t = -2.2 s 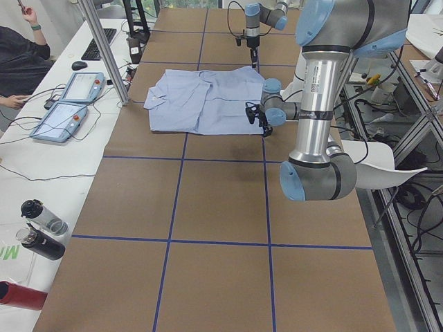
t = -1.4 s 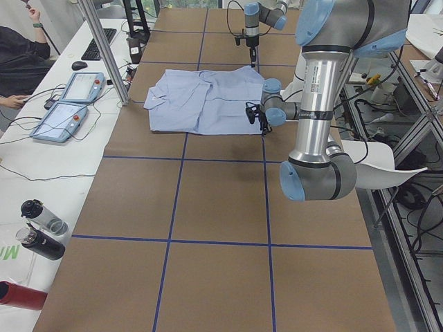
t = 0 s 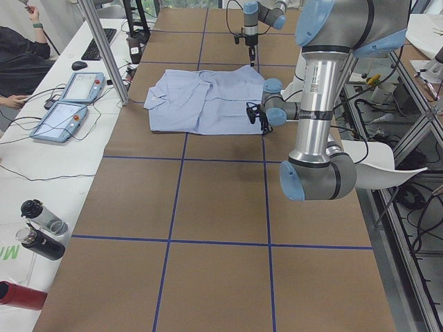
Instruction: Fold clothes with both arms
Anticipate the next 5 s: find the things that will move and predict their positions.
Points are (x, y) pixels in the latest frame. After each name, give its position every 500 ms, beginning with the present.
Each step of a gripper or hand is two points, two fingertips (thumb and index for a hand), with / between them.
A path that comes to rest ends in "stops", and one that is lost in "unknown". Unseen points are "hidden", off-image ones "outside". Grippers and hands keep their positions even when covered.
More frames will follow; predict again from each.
light blue shirt: (206, 102) (206, 102) (206, 102) (206, 101) (204, 101) (203, 100) (202, 100) (201, 99) (201, 99) (200, 98) (197, 98)
reacher stick with green handle: (40, 25) (38, 20) (33, 10) (32, 8) (32, 8) (32, 7) (33, 7) (33, 8) (34, 10) (37, 17) (40, 20)
robot's left gripper: (264, 134)/(263, 130) (264, 134)/(263, 131) (264, 132)/(264, 132) (264, 124)/(264, 124) (256, 118)/(255, 118) (251, 117)/(251, 116) (249, 116)/(249, 116) (247, 117)/(247, 117) (247, 117)/(247, 117) (248, 115)/(248, 115) (238, 113)/(238, 112)
robot's right gripper: (253, 67)/(253, 67) (253, 67)/(252, 67) (252, 67)/(252, 67) (249, 62)/(249, 62) (245, 58)/(245, 58) (244, 57)/(244, 57) (241, 55)/(241, 55) (240, 53)/(240, 53) (239, 52)/(239, 52) (238, 51)/(238, 51) (230, 49)/(230, 49)

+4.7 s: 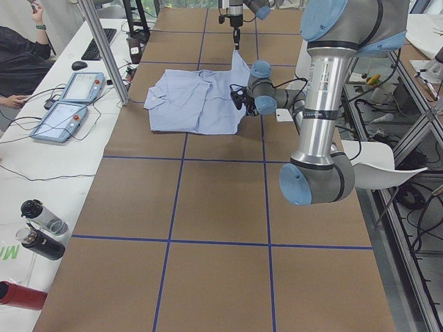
light blue shirt: (199, 98) (195, 98) (191, 98) (188, 97) (186, 96) (183, 95) (181, 95) (180, 95) stops
reacher stick with green handle: (39, 19) (40, 21) (42, 23) (44, 22) (45, 19) (46, 16) (48, 16) (50, 20) stops
hand on the right: (33, 10)/(35, 6) (34, 9)/(35, 5) (35, 9)/(36, 4) (36, 9)/(38, 4) (39, 10)/(40, 5) (41, 11)/(42, 6) (42, 12)/(44, 7) (43, 12)/(45, 7) (43, 12)/(46, 7) (47, 14)/(50, 10) (49, 15)/(52, 11)
robot's left gripper: (246, 114)/(246, 114) (230, 110)/(230, 110) (213, 104)/(212, 104) (194, 105)/(194, 105) (180, 103)/(180, 103) (173, 108)/(173, 107) (164, 105)/(164, 105) (160, 107)/(160, 107) (157, 114)/(156, 114) (155, 119)/(155, 119) (155, 120)/(155, 119)
robot's right gripper: (236, 50)/(236, 50) (225, 49)/(225, 49) (214, 47)/(214, 47) (201, 43)/(201, 43) (189, 43)/(189, 43) (180, 47)/(181, 47) (176, 47)/(176, 47) (173, 48)/(173, 48) (171, 51)/(172, 51) stops

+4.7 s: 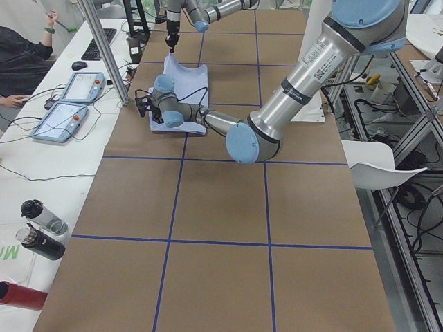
light blue shirt: (179, 98) (179, 99) (179, 100) (179, 100) (179, 100) (179, 100) (180, 100) (185, 98) (200, 92) (221, 86) (236, 82)
reacher stick with green handle: (53, 18) (52, 18) (50, 17) (49, 14) (47, 12) (46, 11) (46, 15) (46, 18) stops
robot's left gripper: (155, 120)/(155, 120) (155, 119)/(155, 118) (156, 119)/(155, 116) (156, 120)/(153, 110) (156, 116)/(154, 107) (156, 116)/(154, 106) (156, 116)/(154, 106) (158, 116)/(155, 107) (159, 115)/(157, 106) (161, 114)/(158, 104) (164, 114)/(162, 104)
robot's right gripper: (172, 54)/(173, 54) (172, 54)/(172, 54) (170, 56)/(174, 54) (176, 56)/(182, 52) (195, 63)/(200, 59) (203, 71)/(207, 66) (205, 72)/(207, 70) (216, 67)/(216, 67) (239, 58)/(239, 58) (266, 57)/(266, 57) (280, 59)/(280, 58)

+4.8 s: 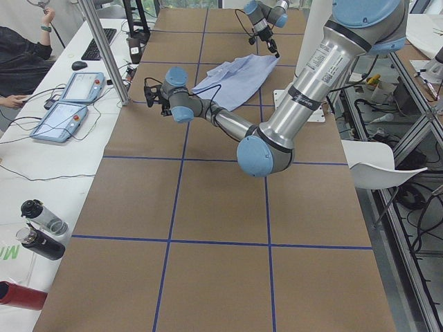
light blue shirt: (235, 82) (237, 82) (238, 82) (239, 82) (239, 82) (239, 82) (239, 82) (239, 82) (234, 85) (228, 89) (222, 93)
reacher stick with green handle: (48, 19) (48, 19) (48, 18) (48, 17) (49, 15) (49, 14) (50, 14) (49, 16) (45, 15) (40, 14) (36, 13)
robot's left gripper: (163, 114)/(161, 105) (178, 114)/(175, 103) (212, 111)/(210, 99) (219, 116)/(216, 104) (221, 118)/(218, 107) (221, 117)/(218, 108) (221, 117)/(219, 108) (221, 116)/(219, 108) (221, 111)/(221, 111) (210, 115)/(210, 114) (181, 113)/(181, 113)
robot's right gripper: (279, 58)/(279, 58) (271, 58)/(272, 56) (239, 44)/(243, 44) (230, 39)/(234, 40) (229, 38)/(233, 39) (229, 37)/(233, 39) (229, 37)/(233, 39) (229, 37)/(233, 39) (228, 37)/(232, 38) (225, 32)/(229, 34) (223, 30)/(227, 32)

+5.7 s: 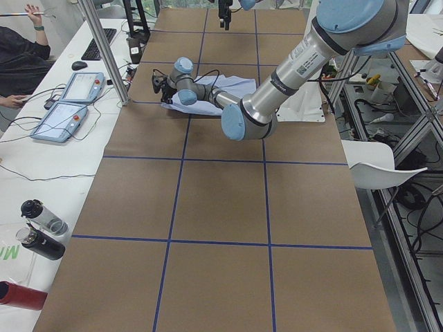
reacher stick with green handle: (24, 15) (23, 18) (21, 21) (17, 30) (19, 31) (20, 31) (21, 31) (22, 29) (22, 26) (23, 23) (24, 21)
hand on the right: (28, 12)/(29, 6) (26, 14)/(28, 8) (25, 16)/(27, 11) (19, 29)/(20, 23) (19, 31)/(21, 26) (22, 31)/(22, 26) (24, 31)/(24, 26) (25, 30)/(27, 25) (26, 28)/(28, 23) (25, 25)/(26, 20) (25, 22)/(24, 17)
robot's left gripper: (162, 101)/(162, 101) (160, 101)/(159, 95) (163, 104)/(161, 89) (173, 110)/(172, 94) (175, 112)/(174, 96) stops
robot's right gripper: (222, 29)/(227, 32) (220, 34)/(224, 36) (219, 52)/(223, 51) (219, 70)/(221, 64) (217, 82)/(216, 73) (215, 88)/(213, 78) (215, 89)/(212, 78) (215, 90)/(212, 79) (215, 90)/(212, 79) (213, 87)/(210, 76) (210, 80)/(207, 69)

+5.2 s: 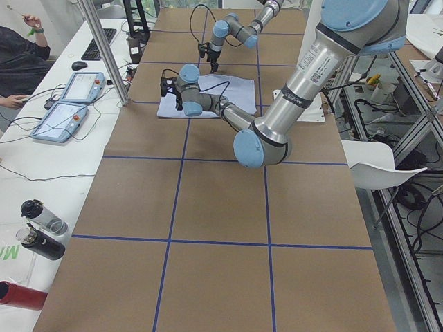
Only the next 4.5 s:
reacher stick with green handle: (24, 19) (23, 21) (23, 21) (23, 21) (23, 21) (22, 22) (21, 23) (19, 22) (17, 19) (15, 17)
robot's left gripper: (177, 107)/(177, 91) (178, 104)/(177, 88) (187, 104)/(187, 88) (219, 106)/(216, 91) (242, 114)/(237, 101) (249, 118)/(244, 106) (253, 118)/(249, 107) (254, 116)/(250, 106) (252, 112)/(252, 110) (252, 110)/(252, 110)
robot's right gripper: (212, 74)/(208, 64) (214, 70)/(210, 61) (220, 66)/(217, 58) (226, 64)/(225, 57) (230, 64)/(229, 58) (231, 63)/(230, 58) stops

